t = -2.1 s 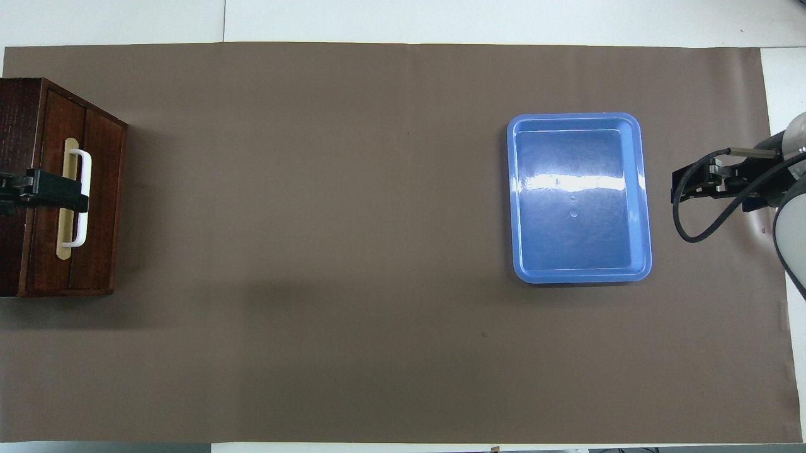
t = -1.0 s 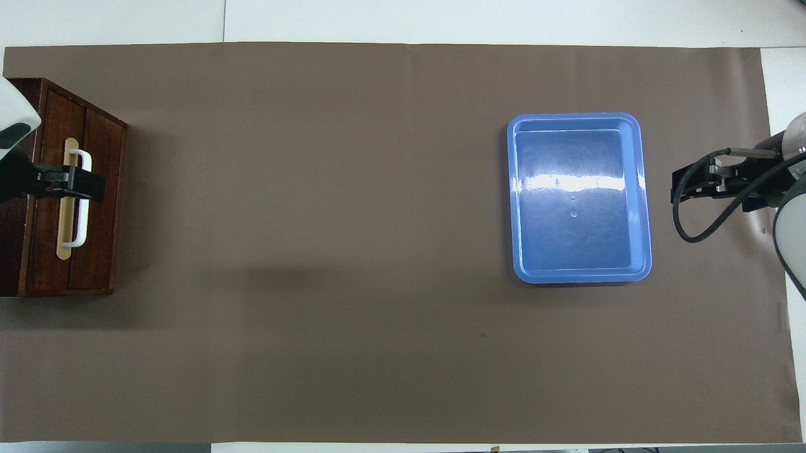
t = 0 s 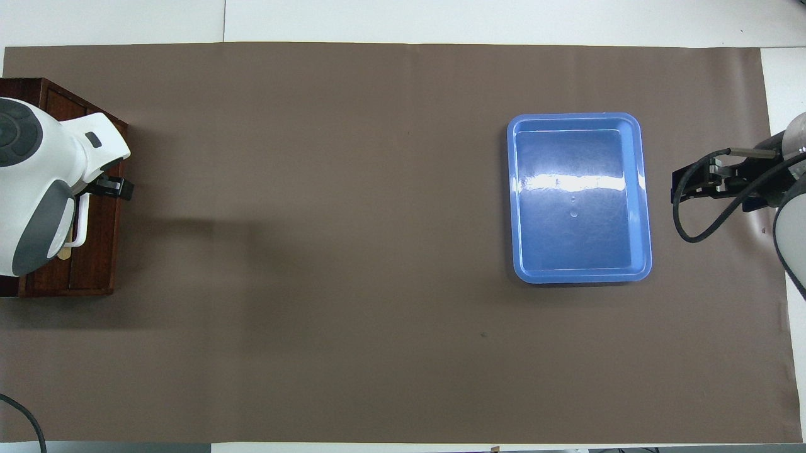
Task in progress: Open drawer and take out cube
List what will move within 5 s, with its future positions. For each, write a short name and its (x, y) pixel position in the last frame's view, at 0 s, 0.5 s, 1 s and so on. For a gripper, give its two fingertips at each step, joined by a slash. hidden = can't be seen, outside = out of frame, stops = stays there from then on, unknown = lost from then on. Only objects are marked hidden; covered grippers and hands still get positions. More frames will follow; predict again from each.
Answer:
wooden drawer with white handle: (53, 191) (53, 191) (53, 191) (59, 191) (74, 190) (93, 190) stops
robot's left gripper: (112, 190)/(51, 177) (121, 197)/(62, 184) (126, 196)/(69, 183) (144, 193)/(88, 184) (207, 187)/(153, 183) (225, 187)/(172, 185) (231, 186)/(179, 186) (229, 164)/(172, 168) (121, 122)/(72, 160) (62, 142)/(52, 198) (66, 178)/(67, 231)
robot's right gripper: (744, 203)/(677, 195) (744, 203)/(677, 195) (744, 203)/(677, 195) (744, 203)/(677, 195) (744, 203)/(677, 195) (744, 203)/(677, 195) (744, 203)/(677, 195) (744, 203)/(677, 195) (744, 203)/(677, 195) (766, 204)/(698, 193) (781, 210)/(713, 193)

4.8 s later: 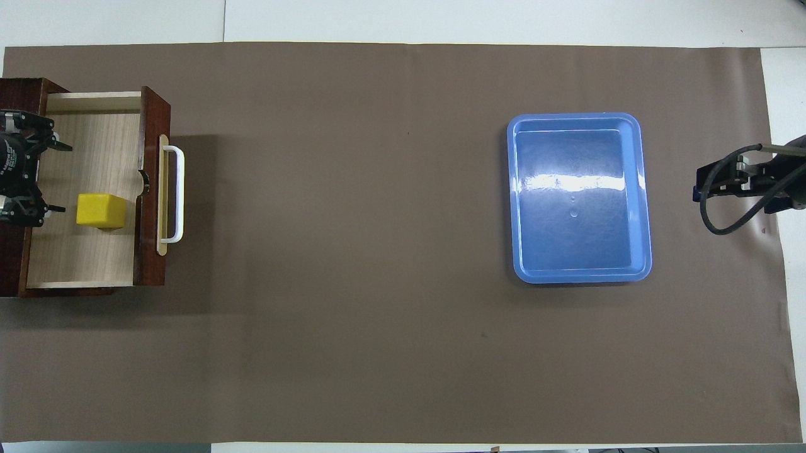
yellow cube: (101, 210) (101, 210) (100, 207) (92, 190) (131, 182) (219, 181) (283, 178) (299, 174) (306, 173) stops
robot's left gripper: (67, 172)/(66, 226) (74, 179)/(81, 230) (92, 195)/(96, 228) (73, 179)/(76, 211) (159, 171)/(166, 204) (236, 177)/(246, 209) (267, 172)/(278, 202) (280, 162)/(292, 192) (290, 165)/(301, 195) stops
robot's right gripper: (773, 208)/(705, 197) (700, 209)/(656, 163) (533, 201)/(520, 147) (440, 198)/(434, 146) (406, 203)/(395, 152) (391, 208)/(378, 156) (392, 207)/(381, 155) (388, 211)/(376, 159) (382, 208)/(370, 156) (377, 186)/(361, 135) (351, 185)/(334, 137)

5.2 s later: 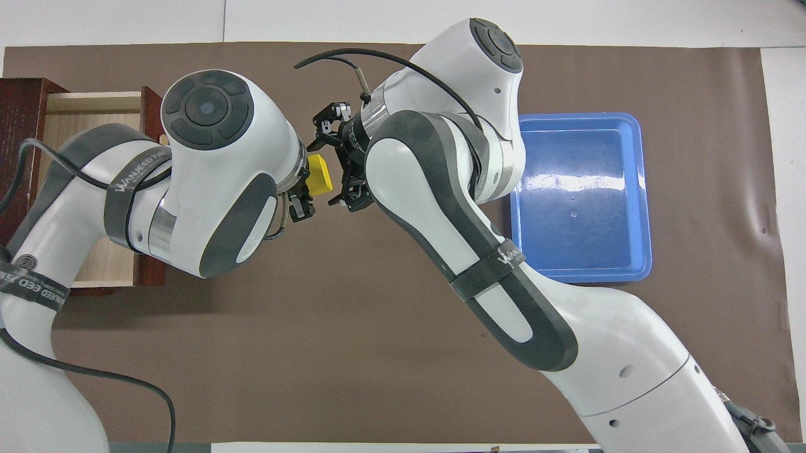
wooden drawer with white handle: (98, 190) (98, 190) (98, 190) (98, 190) (98, 190) (95, 190) (85, 190) (55, 191) stops
yellow cube: (312, 176) (313, 176) (313, 177) (311, 176) (355, 150) (471, 102) (549, 106) (579, 178) (578, 194) stops
robot's left gripper: (294, 167)/(305, 197) (294, 167)/(305, 197) (292, 169)/(303, 198) (282, 157)/(301, 207) (218, 154)/(230, 204) (154, 145)/(161, 195) (100, 145)/(101, 196) (53, 149)/(54, 200) (50, 147)/(33, 200) (69, 189)/(15, 231) (96, 217)/(30, 231)
robot's right gripper: (332, 198)/(312, 150) (329, 201)/(309, 153) (319, 191)/(308, 160) (317, 194)/(306, 164) (344, 167)/(335, 136) (492, 112)/(490, 82) (572, 147)/(571, 121) (581, 195)/(580, 171) (580, 209)/(577, 184) (581, 216)/(577, 175) (587, 203)/(580, 154)

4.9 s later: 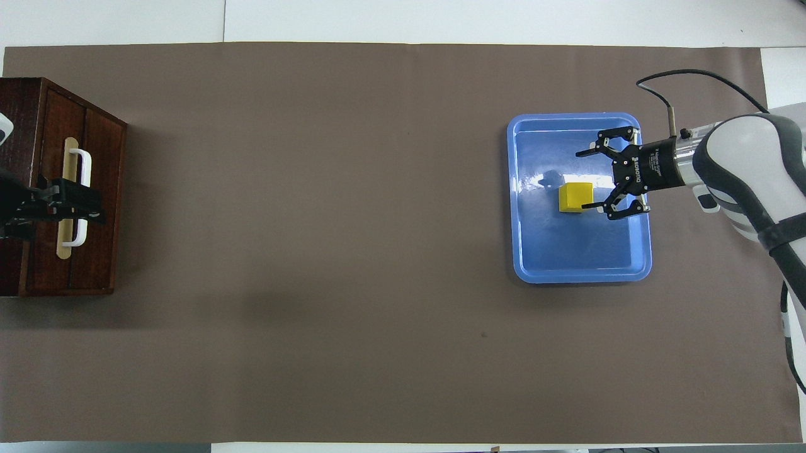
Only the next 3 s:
robot's left gripper: (98, 216)/(31, 232) (111, 218)/(45, 227) (101, 213)/(33, 222) (97, 212)/(28, 222) (99, 212)/(30, 221) (101, 213)/(32, 222) (102, 204)/(33, 212)
robot's right gripper: (583, 204)/(577, 156) (646, 217)/(623, 163) (763, 232)/(702, 198) (767, 232)/(699, 226) (759, 219)/(690, 222) stops

